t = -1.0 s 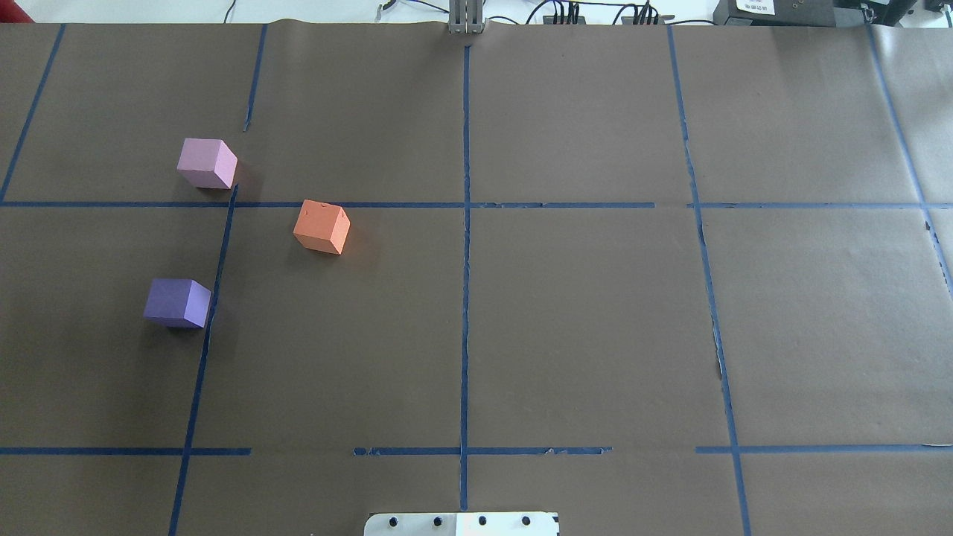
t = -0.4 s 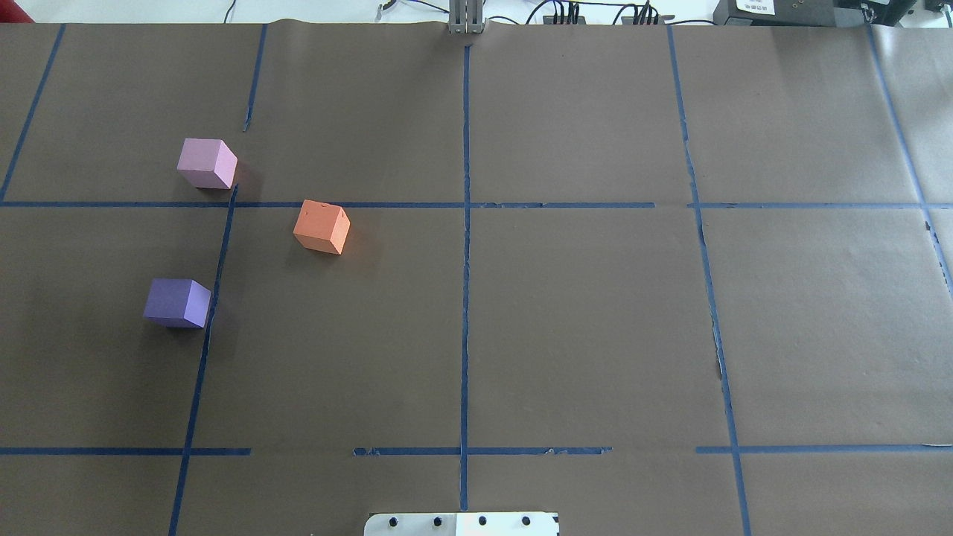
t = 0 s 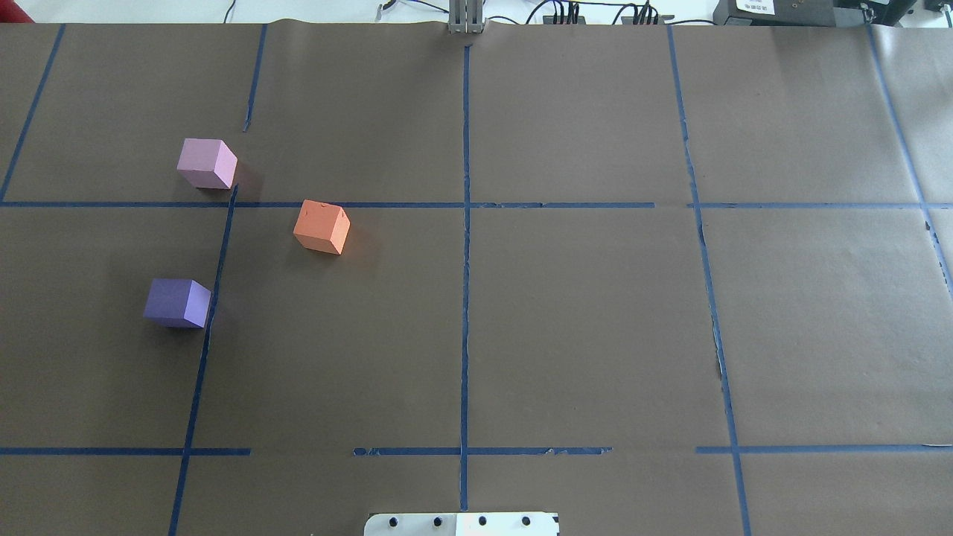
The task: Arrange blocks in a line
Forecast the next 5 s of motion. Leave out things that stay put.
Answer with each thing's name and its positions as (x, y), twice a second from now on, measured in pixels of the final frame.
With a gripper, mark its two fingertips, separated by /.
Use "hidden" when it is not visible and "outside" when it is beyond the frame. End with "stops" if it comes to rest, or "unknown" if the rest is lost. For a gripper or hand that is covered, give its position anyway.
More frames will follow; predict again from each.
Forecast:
orange block: (322, 226) (322, 226) (322, 226) (322, 226) (322, 226) (321, 226) (312, 226) (271, 225) (229, 223) (193, 223) (186, 229)
robot's left gripper: outside (180, 176)/(230, 179) (276, 195)/(329, 198) (288, 214)/(341, 219) (293, 228)/(345, 234) (294, 230)/(343, 236) (303, 234)/(337, 238) (255, 221)/(288, 224) (197, 218)/(232, 219) (181, 231)/(215, 231) (167, 235)/(209, 236)

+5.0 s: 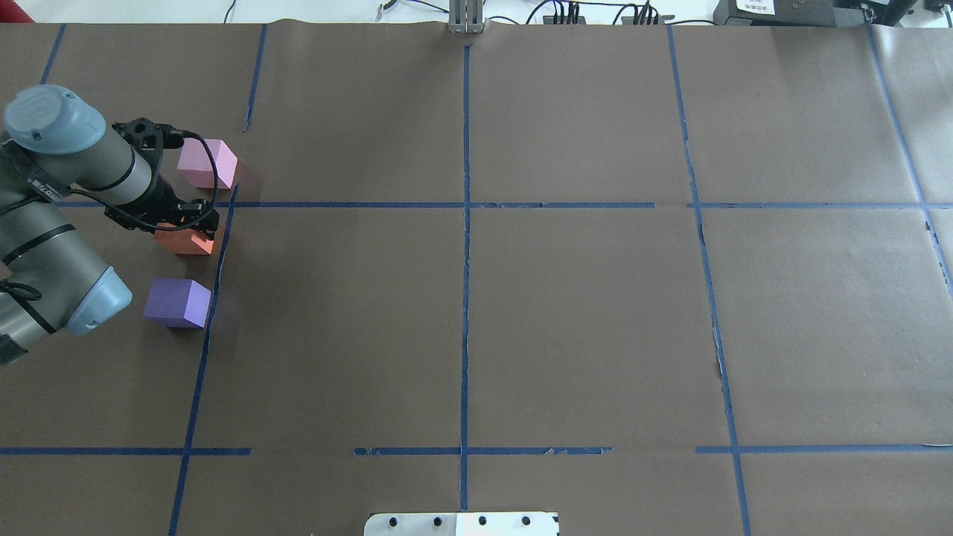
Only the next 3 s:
robot's left gripper: (168, 235)/(208, 236) (151, 214)/(204, 215) (106, 160)/(164, 159) outside/(8, 162) outside outside outside

